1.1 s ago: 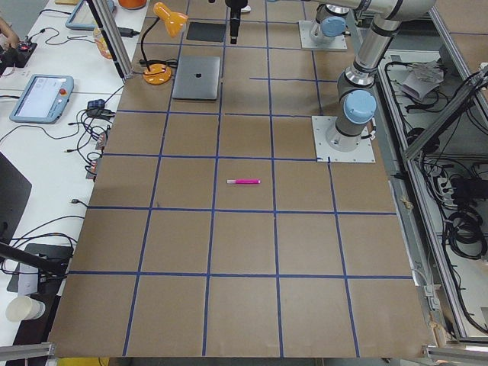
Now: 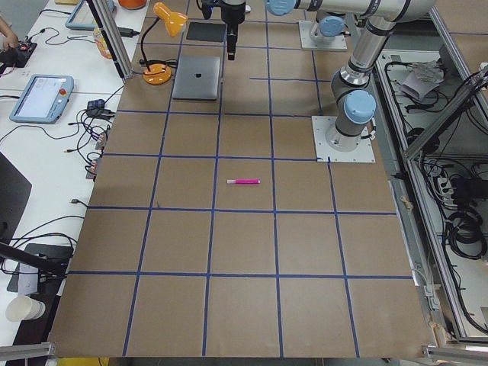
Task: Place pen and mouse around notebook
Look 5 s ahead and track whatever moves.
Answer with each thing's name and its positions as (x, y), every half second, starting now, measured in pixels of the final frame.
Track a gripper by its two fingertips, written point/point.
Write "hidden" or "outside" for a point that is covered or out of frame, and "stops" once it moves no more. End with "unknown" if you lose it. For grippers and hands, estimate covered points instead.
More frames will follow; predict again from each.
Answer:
pink pen: (244, 181) (244, 181) (244, 181) (244, 181) (244, 181) (244, 181) (242, 162) (238, 139) (235, 115) (242, 97) (248, 83)
white computer mouse: (241, 8) (241, 8) (241, 8) (241, 8) (241, 8) (241, 8) (241, 7) (240, 6) (240, 5) (231, 7) (220, 12)
right gripper: (231, 60)/(231, 56) (235, 113)/(235, 108) (238, 163)/(238, 157) (241, 175)/(241, 167) (244, 188)/(244, 177) (247, 187)/(247, 179) (245, 166)/(244, 160) (243, 141)/(241, 136) (241, 116)/(237, 113) (247, 96)/(242, 95) (252, 81)/(247, 80)
left gripper: outside outside outside outside (239, 8)/(239, 2) (239, 11)/(239, 5) (239, 11)/(239, 5) (238, 10)/(238, 4) (238, 9)/(238, 2) (229, 11)/(229, 5) (218, 16)/(219, 9)

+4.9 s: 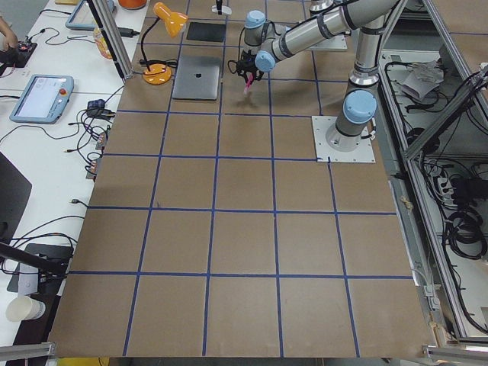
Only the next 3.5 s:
white computer mouse: (222, 10) (214, 20) (207, 28) stops
right gripper: (252, 82)/(247, 81) (252, 79)/(246, 78) (251, 76)/(245, 75) (249, 68)/(244, 66) (247, 59)/(244, 58) (245, 55)/(243, 52) (243, 57)/(242, 54) (241, 59)/(241, 56)
left gripper: (220, 14)/(220, 8) (211, 24)/(212, 17) (204, 32)/(204, 25) (204, 27)/(204, 20) (204, 22)/(204, 15) (204, 19)/(204, 11) outside outside

